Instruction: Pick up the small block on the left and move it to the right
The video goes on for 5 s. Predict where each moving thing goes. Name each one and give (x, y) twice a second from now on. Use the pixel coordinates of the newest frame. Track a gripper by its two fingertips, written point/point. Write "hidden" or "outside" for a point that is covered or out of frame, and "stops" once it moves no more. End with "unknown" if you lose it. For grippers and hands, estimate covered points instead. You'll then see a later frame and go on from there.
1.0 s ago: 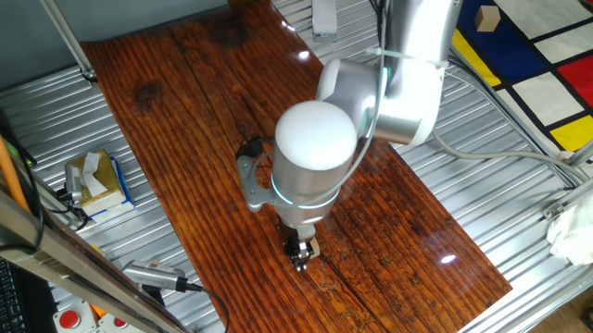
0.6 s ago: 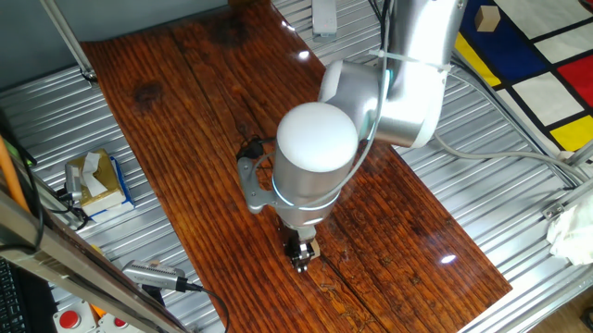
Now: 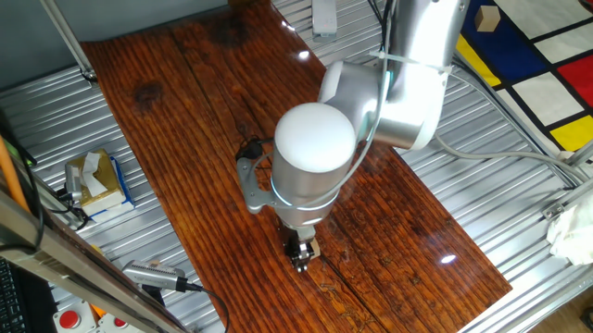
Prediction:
small wooden block: (302, 246) (301, 248) (298, 251) (296, 253) stops
gripper: (294, 259)/(286, 234) (293, 260)/(285, 234) (289, 263)/(281, 239) (288, 265)/(281, 241) stops

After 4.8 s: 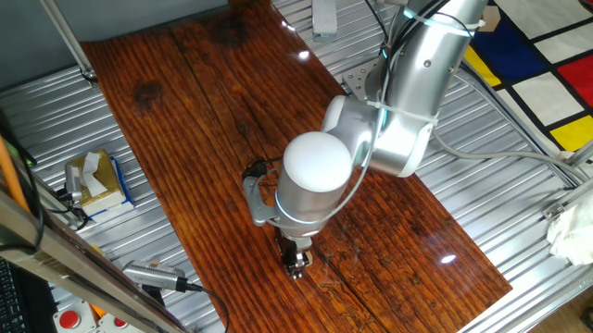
gripper: (288, 268)/(280, 245) (288, 268)/(280, 245) (289, 269)/(280, 244) (291, 272)/(279, 241) (291, 270)/(279, 238) (292, 266)/(279, 234) (296, 260)/(283, 231) (294, 253)/(286, 236) (290, 245)/(290, 244) stops

